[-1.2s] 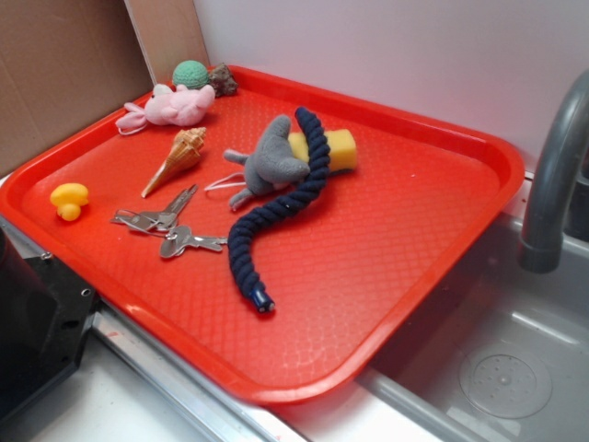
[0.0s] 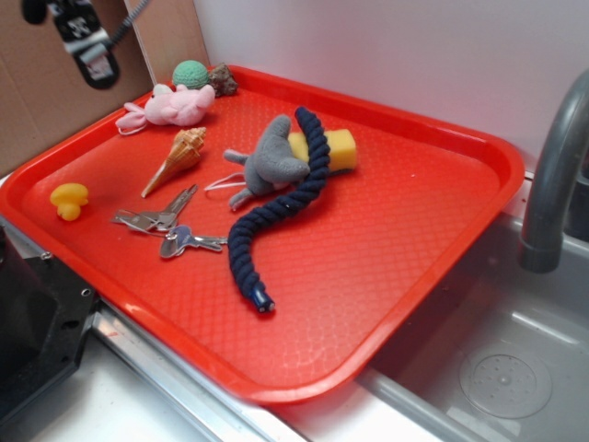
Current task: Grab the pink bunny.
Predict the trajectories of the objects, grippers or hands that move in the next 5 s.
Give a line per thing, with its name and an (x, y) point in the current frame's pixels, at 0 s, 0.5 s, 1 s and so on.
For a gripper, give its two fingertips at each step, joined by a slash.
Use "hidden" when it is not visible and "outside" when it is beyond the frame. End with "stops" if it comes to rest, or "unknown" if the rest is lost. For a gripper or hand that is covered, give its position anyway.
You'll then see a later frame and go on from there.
tan spiral seashell: (179, 157) (179, 157) (175, 160) (167, 166) stops
robot's right gripper: (108, 60)/(119, 83) (153, 80)/(161, 112) (185, 89)/(194, 125) (187, 95)/(197, 131) (159, 67)/(169, 102) (144, 49)/(155, 84) (180, 58)/(190, 94) (196, 85)/(203, 120) (218, 97)/(224, 131) (219, 108)/(224, 135) (219, 112)/(222, 130)

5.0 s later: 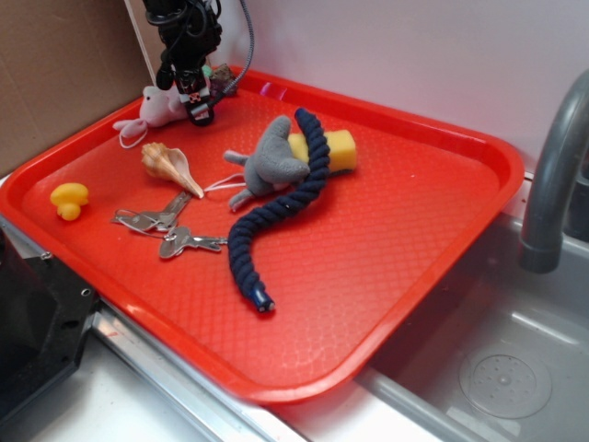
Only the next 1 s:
pink plush bunny: (166, 108) (153, 103) (100, 73)
robot's right gripper: (219, 112)/(222, 130) (215, 111)/(218, 130) (172, 81)/(178, 93)

